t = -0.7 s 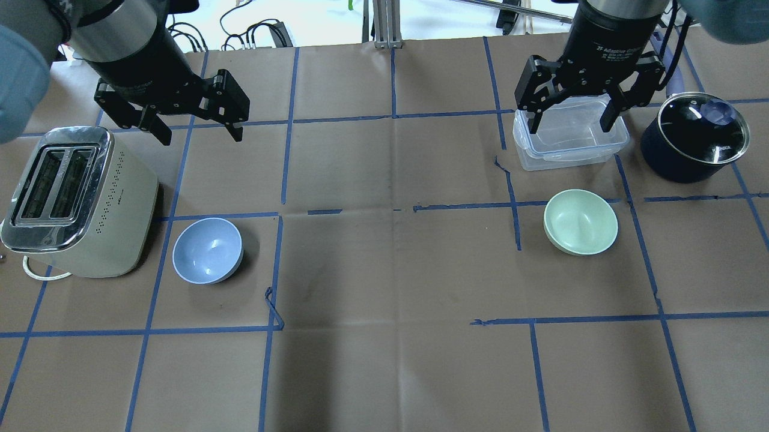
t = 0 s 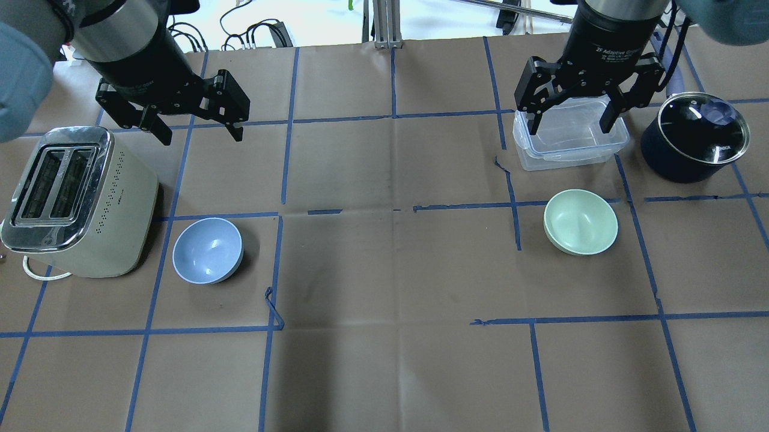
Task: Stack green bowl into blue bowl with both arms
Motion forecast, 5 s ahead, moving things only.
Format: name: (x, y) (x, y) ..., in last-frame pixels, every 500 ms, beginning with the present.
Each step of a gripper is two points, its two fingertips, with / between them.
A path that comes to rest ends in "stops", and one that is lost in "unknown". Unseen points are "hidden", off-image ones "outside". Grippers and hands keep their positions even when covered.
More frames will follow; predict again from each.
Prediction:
blue bowl: (208, 251) (208, 251) (208, 251) (208, 251) (208, 251) (213, 251) (246, 225) (280, 198) hidden hidden (395, 202)
green bowl: (580, 222) (580, 222) (580, 222) (580, 222) (580, 222) (580, 222) (583, 223) (586, 222) (593, 208) (603, 180) (596, 168)
robot's left gripper: (172, 140)/(238, 136) (166, 143)/(230, 138) (183, 187)/(239, 183) (219, 226)/(265, 224) (230, 248)/(267, 247) (245, 248)/(253, 248) (257, 229)/(259, 229) (345, 189)/(347, 189) (418, 197)/(420, 198) (417, 206)/(425, 208) (379, 169)/(425, 180)
robot's right gripper: (533, 131)/(600, 130) (548, 131)/(614, 130) (628, 150)/(689, 147) (663, 185)/(717, 181) (636, 206)/(685, 204) (598, 231)/(643, 231) (595, 237)/(630, 236) (610, 227)/(618, 227) (624, 208)/(626, 208) (634, 185)/(637, 185) (625, 174)/(628, 174)

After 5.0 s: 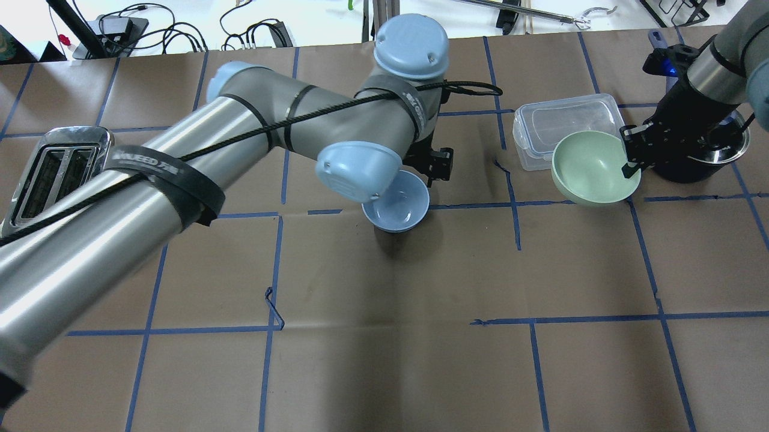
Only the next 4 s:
green bowl: (596, 168) (536, 168) (475, 167) (415, 167) (394, 186) (394, 193) stops
robot's left gripper: (379, 169)/(425, 180) (261, 141)/(320, 145) (205, 144)/(269, 144) (192, 144)/(256, 142) (190, 134)/(254, 131) stops
robot's right gripper: (625, 174)/(628, 174) (562, 167)/(565, 167) (475, 173)/(477, 174) (427, 186)/(429, 187) (423, 197)/(425, 197) (423, 200)/(427, 201) (412, 162)/(452, 173) (454, 129)/(511, 137) (526, 124)/(592, 126)

